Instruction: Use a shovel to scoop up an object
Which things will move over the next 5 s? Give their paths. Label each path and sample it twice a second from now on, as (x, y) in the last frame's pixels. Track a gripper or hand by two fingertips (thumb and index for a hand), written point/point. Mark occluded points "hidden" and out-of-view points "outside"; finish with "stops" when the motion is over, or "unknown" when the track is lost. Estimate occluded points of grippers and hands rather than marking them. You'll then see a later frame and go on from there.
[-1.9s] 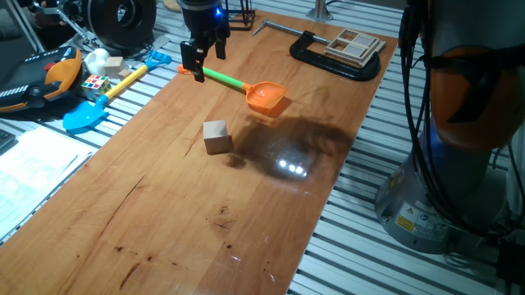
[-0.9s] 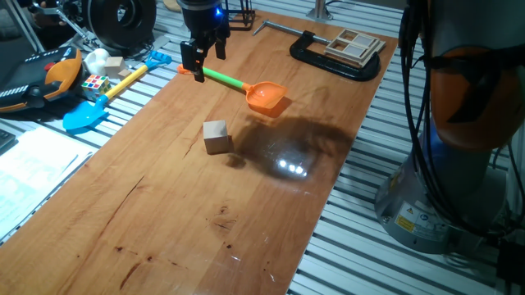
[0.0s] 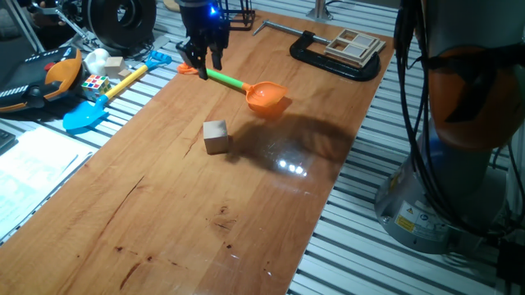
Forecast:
gripper: (206, 76)/(218, 68) (214, 72)/(215, 71) (221, 70)/(221, 70) (228, 68)/(228, 68) (229, 67)/(229, 67) (229, 67)/(229, 67) (229, 67)/(229, 67) (229, 66)/(229, 66) (230, 61)/(230, 61) (233, 53)/(233, 53) (239, 48)/(241, 46)

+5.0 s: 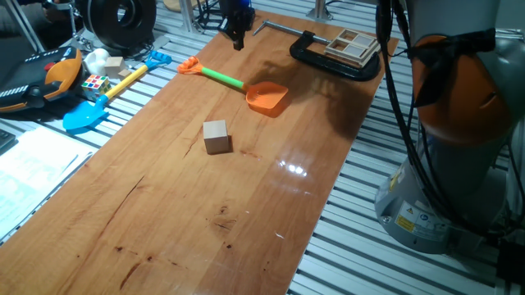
gripper: (239, 48)/(241, 46) (240, 47)/(240, 47) (239, 48)/(241, 47) (238, 48)/(241, 47) (232, 51)/(234, 49) (225, 55)/(227, 53) (223, 62)/(225, 60) (223, 66)/(225, 64) (221, 71)/(228, 67) (222, 76)/(229, 71) (223, 79)/(230, 74)

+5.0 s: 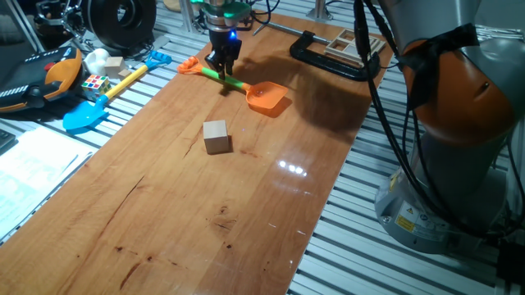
gripper: (223, 78)/(229, 73) (224, 80)/(230, 76) (224, 80)/(231, 76) (224, 80)/(231, 76) (224, 80)/(231, 76) (226, 83)/(233, 78) (227, 83)/(232, 80) (229, 78)/(233, 76) (231, 73)/(236, 71) (232, 70)/(237, 68) (232, 68)/(238, 67)

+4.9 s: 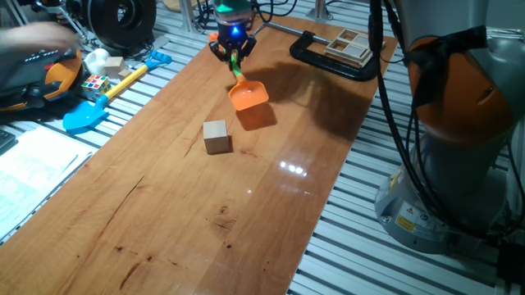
blue shovel with yellow shaft: (114, 91) (114, 91) (111, 78) (79, 79) (7, 129) (29, 135) (41, 129) (46, 126) stops
human hand: (67, 51)/(79, 43) (109, 65)/(122, 63) (120, 57)/(133, 59) (100, 32)/(111, 34) outside outside outside outside outside outside outside
gripper: (232, 68)/(238, 67) (236, 65)/(241, 64) (236, 64)/(242, 63) (236, 60)/(242, 59) (232, 57)/(239, 57) (233, 57)/(239, 57) (233, 58)/(239, 58) (234, 57)/(240, 57) (236, 59)/(242, 60) (240, 60)/(246, 60) (243, 56)/(249, 56)

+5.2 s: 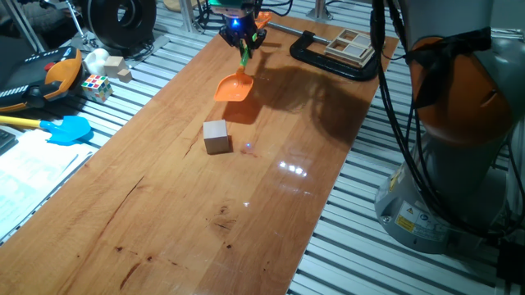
orange shovel with green shaft: (242, 66) (243, 65) (243, 65) (244, 66) (244, 66) (244, 66) (243, 74) (241, 80) (240, 85) (239, 87) (239, 89)
gripper: (244, 55)/(250, 56) (244, 54)/(250, 55) (244, 54)/(250, 55) (243, 54)/(249, 55) (244, 54)/(250, 54) (245, 54)/(251, 55) (244, 60)/(250, 61) (242, 67)/(248, 69) (241, 68)/(247, 70) stops

